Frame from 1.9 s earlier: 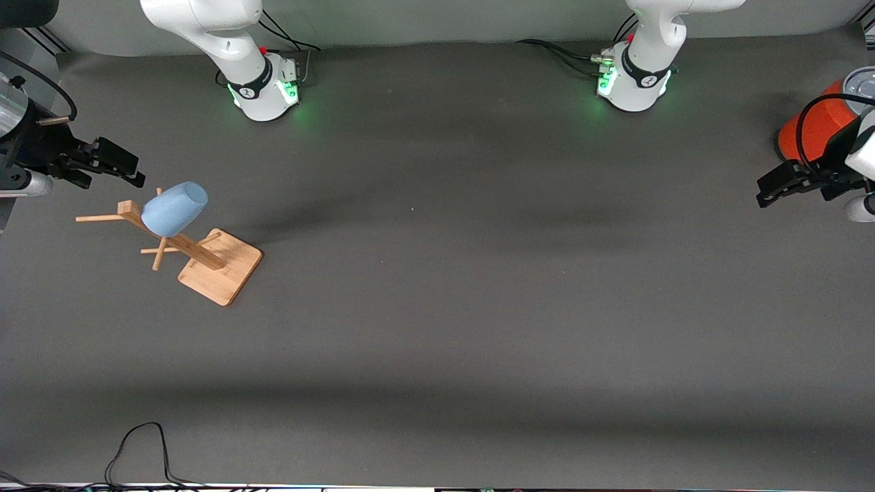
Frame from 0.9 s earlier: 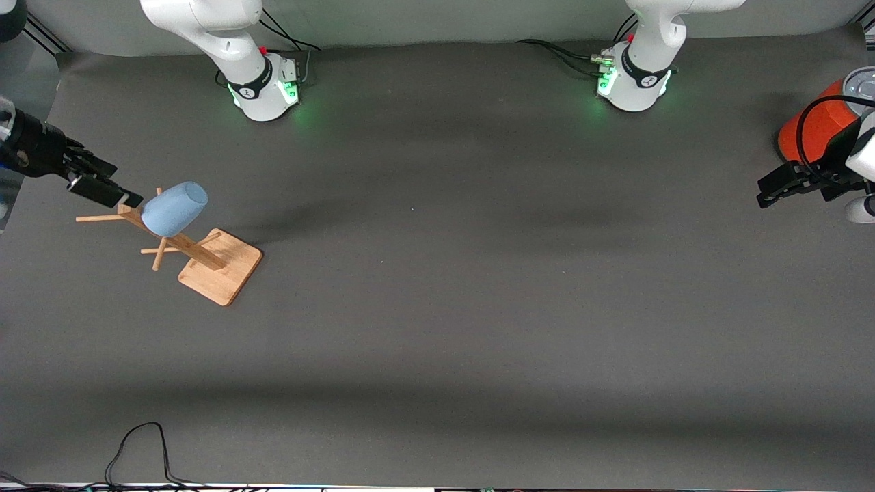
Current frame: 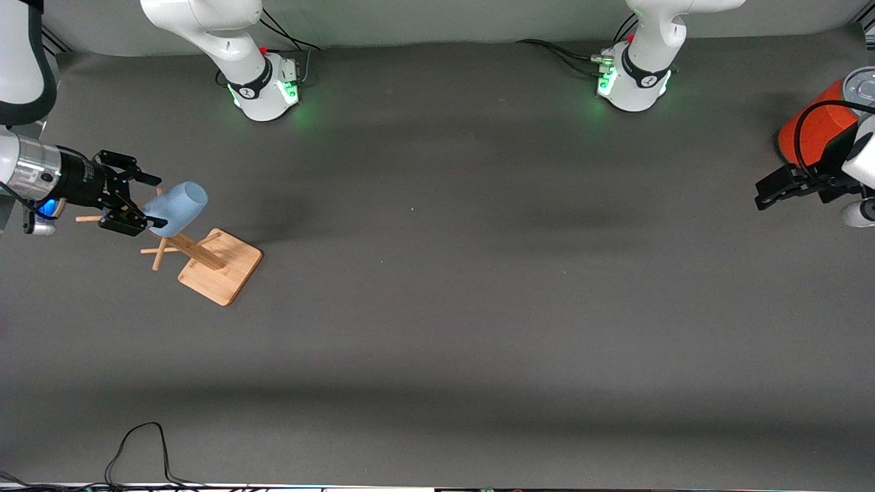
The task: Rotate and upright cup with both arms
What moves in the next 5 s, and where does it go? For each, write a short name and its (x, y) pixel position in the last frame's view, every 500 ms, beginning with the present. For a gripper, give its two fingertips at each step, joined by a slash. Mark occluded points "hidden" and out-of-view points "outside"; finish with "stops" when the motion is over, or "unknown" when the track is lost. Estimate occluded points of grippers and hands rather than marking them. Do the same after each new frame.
light blue cup: (175, 209) (175, 209) (175, 209) (175, 202) (210, 197) (260, 194) (324, 207) (392, 225) (427, 226) (445, 227) (450, 221)
robot's right gripper: (159, 184)/(165, 223) (171, 194)/(175, 232) (178, 199)/(182, 230) (179, 194)/(183, 226) (191, 188)/(193, 221) (248, 182)/(252, 217) (321, 201)/(324, 238) (381, 217)/(384, 251) (418, 222)/(423, 251) (433, 218)/(437, 245) (441, 210)/(444, 236)

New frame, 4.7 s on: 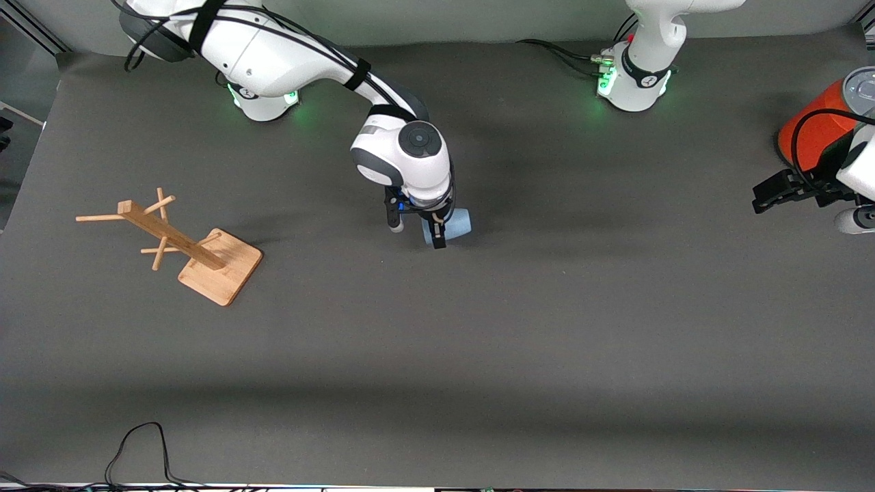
light blue cup: (447, 225) (451, 219) (451, 227) (453, 237) (455, 243) (457, 247) hidden hidden (464, 260) (469, 269) (470, 273)
robot's left gripper: (758, 208)/(817, 202) (757, 209)/(816, 203) (765, 208)/(823, 200) (764, 208)/(823, 201) (763, 205)/(822, 199) (675, 209)/(732, 204) (536, 255)/(584, 239) (443, 284)/(481, 266) (430, 267)/(463, 257) (451, 257)/(476, 258) (450, 260)/(480, 263)
robot's right gripper: (436, 216)/(439, 243) (441, 209)/(443, 236) (440, 212)/(443, 243) (437, 217)/(445, 249) (397, 220)/(410, 257) (313, 234)/(336, 268) (217, 233)/(250, 258) (129, 227)/(170, 239) (94, 216)/(139, 222) (95, 209)/(141, 214) (96, 207)/(142, 212)

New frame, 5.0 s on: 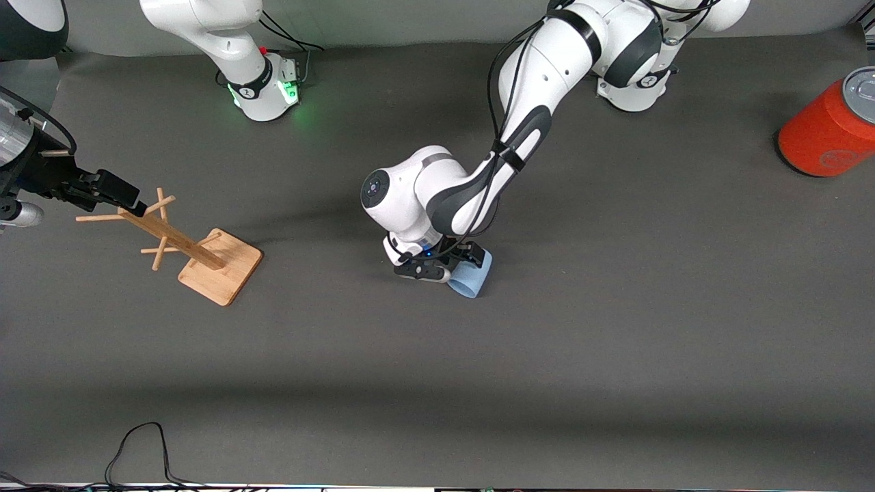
light blue cup: (470, 273) (472, 272) hidden hidden hidden (476, 273) (476, 270) (478, 262) (480, 254) stops
robot's left gripper: (450, 260)/(480, 263) (440, 293)/(476, 284) (457, 300)/(490, 289) (474, 277)/(500, 273) (481, 268)/(500, 267) (487, 262)/(493, 263) (492, 270)/(496, 270) (500, 271)/(505, 270) (494, 258)/(498, 258) stops
robot's right gripper: (96, 207)/(142, 212) (98, 206)/(144, 211) (101, 205)/(147, 209) (107, 204)/(152, 208) (108, 202)/(153, 206) (105, 200)/(150, 204) (109, 200)/(162, 201) (106, 201)/(158, 202) stops

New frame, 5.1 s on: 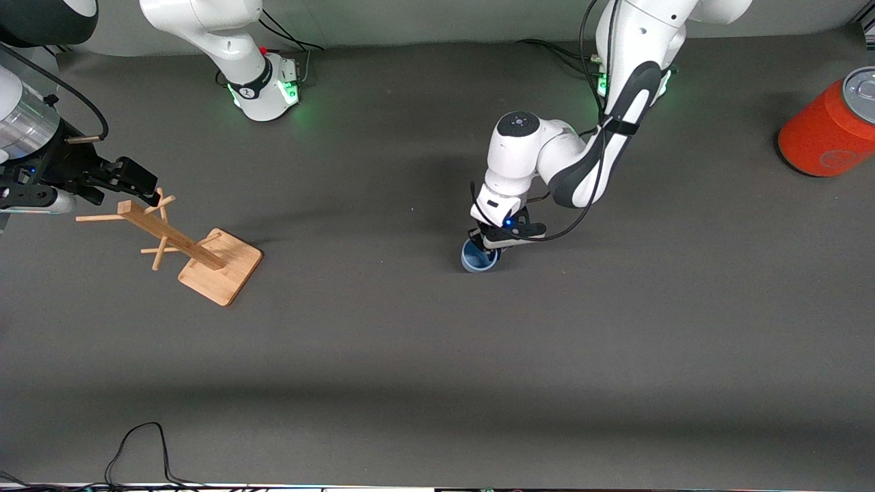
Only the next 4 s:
robot's left gripper: (491, 257)/(495, 256) (477, 262)/(508, 255) (467, 260)/(507, 247) (569, 283)/(617, 269) (694, 259)/(748, 249) (784, 227)/(841, 215) (772, 212)/(827, 202) (763, 212)/(820, 202) (760, 211)/(817, 201)

